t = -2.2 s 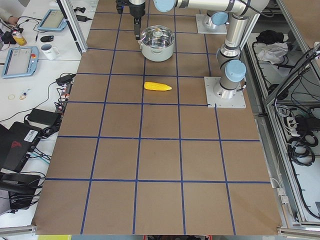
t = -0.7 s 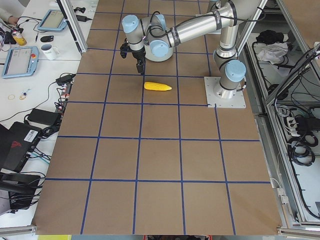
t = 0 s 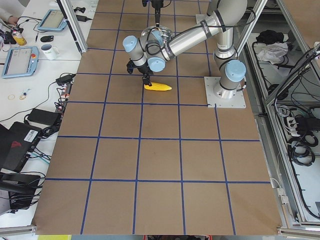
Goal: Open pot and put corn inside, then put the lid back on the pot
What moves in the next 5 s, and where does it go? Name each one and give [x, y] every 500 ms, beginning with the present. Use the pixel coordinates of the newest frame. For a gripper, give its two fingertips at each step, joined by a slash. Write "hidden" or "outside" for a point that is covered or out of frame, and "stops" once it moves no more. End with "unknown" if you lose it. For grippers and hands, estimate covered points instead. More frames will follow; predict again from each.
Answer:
yellow corn cob: [157, 86] [157, 87] [157, 87] [155, 85] [150, 78] [146, 67] [143, 55] [143, 43] [149, 35] [156, 27] [156, 29]
robot's left gripper: [151, 86]/[152, 75] [158, 89]/[159, 79] [158, 92]/[158, 82] [156, 90]/[156, 85] [152, 83]/[151, 78] [142, 74]/[142, 71] [139, 65]/[138, 62] [143, 44]/[143, 41] [150, 35]/[150, 32] [156, 30]/[157, 27] [156, 34]/[156, 31]
robot's right gripper: [156, 27]/[157, 19] [154, 35]/[155, 27] [155, 35]/[156, 28] [155, 35]/[156, 28] [156, 35]/[157, 31] [157, 35]/[157, 31] [157, 21]/[158, 17] [157, 12]/[157, 8] outside stops

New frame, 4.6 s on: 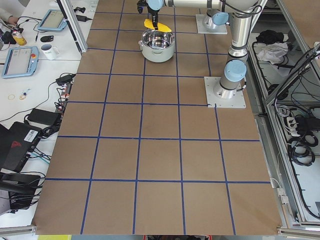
yellow corn cob: [157, 26] [156, 29] [155, 33] [155, 36] [156, 41] [157, 44] stops
glass pot lid: hidden hidden hidden hidden hidden hidden hidden [157, 28] [158, 31] [158, 33] [159, 35]
robot's left gripper: [156, 30]/[157, 27] [156, 35]/[156, 32] [155, 38]/[155, 35] [154, 39]/[154, 33] [150, 38]/[152, 29] [138, 46]/[139, 36] [137, 44]/[137, 34] [138, 42]/[138, 32] [139, 39]/[139, 29] stops
robot's right gripper: outside outside outside outside outside outside [157, 17]/[157, 13] [156, 27]/[156, 22] [157, 29]/[157, 25] [158, 31]/[158, 27] [158, 33]/[158, 29]

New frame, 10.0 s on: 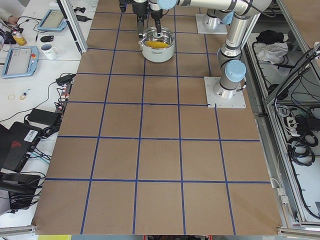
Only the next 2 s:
robot's right gripper: [158, 35]/[156, 27] [158, 23]/[157, 15] outside outside outside

